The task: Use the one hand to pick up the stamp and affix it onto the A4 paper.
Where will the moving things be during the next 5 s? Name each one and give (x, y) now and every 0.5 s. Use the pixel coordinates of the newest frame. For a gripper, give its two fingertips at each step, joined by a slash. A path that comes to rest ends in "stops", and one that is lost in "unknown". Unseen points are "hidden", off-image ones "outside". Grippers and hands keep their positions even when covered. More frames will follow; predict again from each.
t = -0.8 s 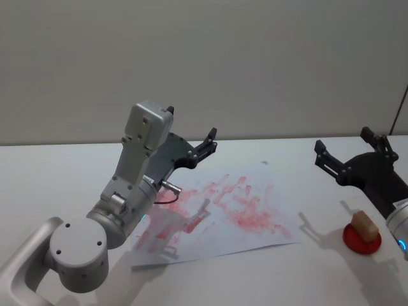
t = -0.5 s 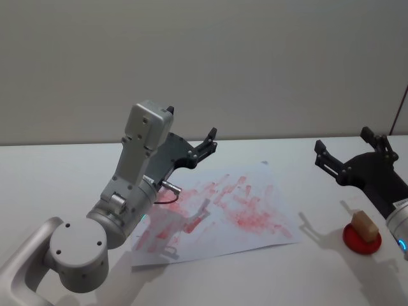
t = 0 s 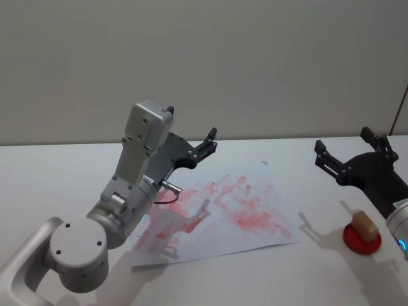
wooden block stamp: (365, 226) (365, 226) (365, 226) (365, 226) (365, 226) (365, 226) (365, 226) (365, 226) (365, 226) (365, 224) (344, 194)
robot's right gripper: (319, 145)/(362, 132) (319, 145)/(362, 132) (319, 145)/(362, 132) (331, 151)/(375, 139) (363, 181)/outside (373, 215)/outside (361, 228)/(404, 217) (351, 225)/(384, 214) (356, 221)/(371, 216) (358, 218)/(367, 214) (335, 189)/(344, 185)

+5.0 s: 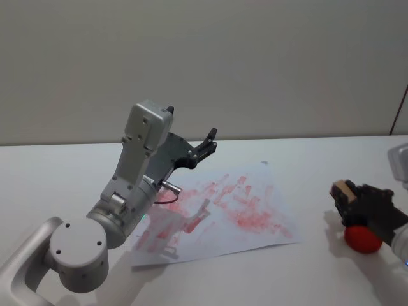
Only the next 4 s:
wooden block stamp: (344, 194) (302, 182) (275, 205) (267, 210) (287, 186) (306, 162) (326, 169) (347, 195) (368, 221)
robot's right gripper: (335, 189)/(344, 185) (294, 178)/(302, 173) (268, 202)/(274, 197) (260, 207)/(266, 202) (260, 186)/(267, 181) (289, 148)/(297, 144) (337, 168)/(346, 164) (357, 199)/(366, 196) (360, 216)/(369, 213)

